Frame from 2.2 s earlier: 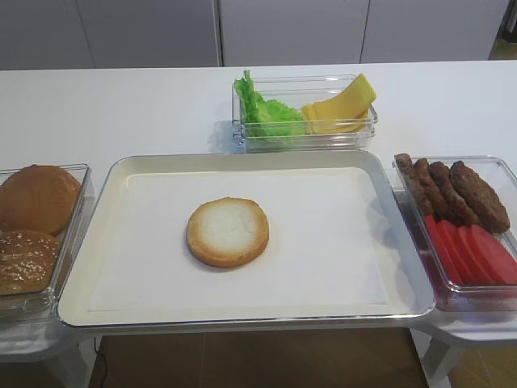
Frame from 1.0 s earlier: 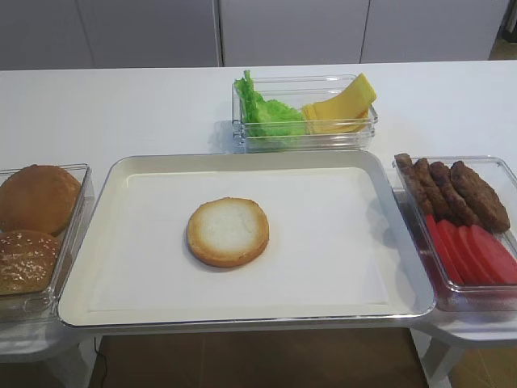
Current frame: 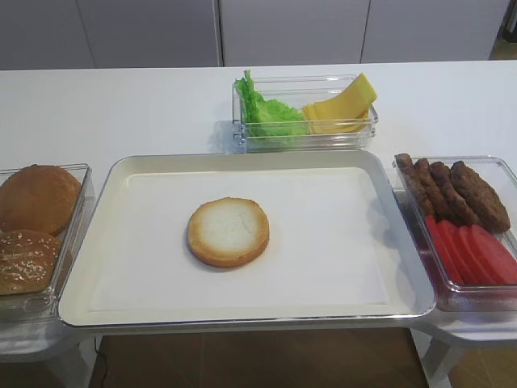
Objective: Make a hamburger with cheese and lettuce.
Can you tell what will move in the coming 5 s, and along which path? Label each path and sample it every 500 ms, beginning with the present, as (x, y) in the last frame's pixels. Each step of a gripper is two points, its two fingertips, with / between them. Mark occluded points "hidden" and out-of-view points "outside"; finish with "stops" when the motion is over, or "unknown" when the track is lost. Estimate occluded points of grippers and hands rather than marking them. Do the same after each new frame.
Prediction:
robot's right gripper: outside outside outside (450, 46)/(496, 55) (309, 51)/(344, 57) (260, 66)/(289, 74) (248, 69)/(274, 80) (237, 77)/(259, 85) (243, 81)/(255, 86) (245, 82)/(251, 84) (246, 81)/(248, 82)

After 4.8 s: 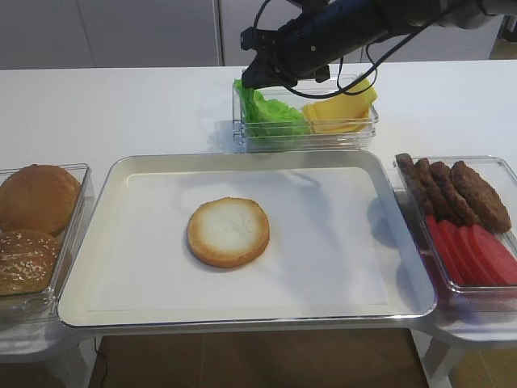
green lettuce leaf: (258, 107) (261, 104) (263, 100) (266, 70) (284, 59) (303, 97) (297, 148) (287, 178) (277, 182) (270, 186) (259, 191)
robot's right gripper: (245, 81)/(248, 82) (247, 76)/(249, 77) (248, 67)/(251, 68) (259, 31)/(262, 32) outside (318, 49)/(321, 50) (307, 113)/(310, 113) (273, 138)/(276, 139) (271, 137)/(275, 138) (260, 141)/(264, 141) (253, 141)/(256, 142)

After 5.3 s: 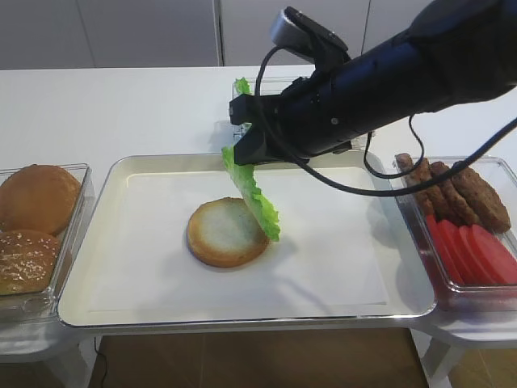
green lettuce leaf: (253, 194) (249, 201) (246, 208) (243, 215) (227, 226) stops
robot's right gripper: (238, 155)/(241, 156) (225, 170)/(228, 171) (210, 184)/(213, 185) (207, 184)/(213, 185) (191, 181)/(227, 186) (233, 172)/(275, 171) (366, 136)/(412, 133) outside outside outside outside

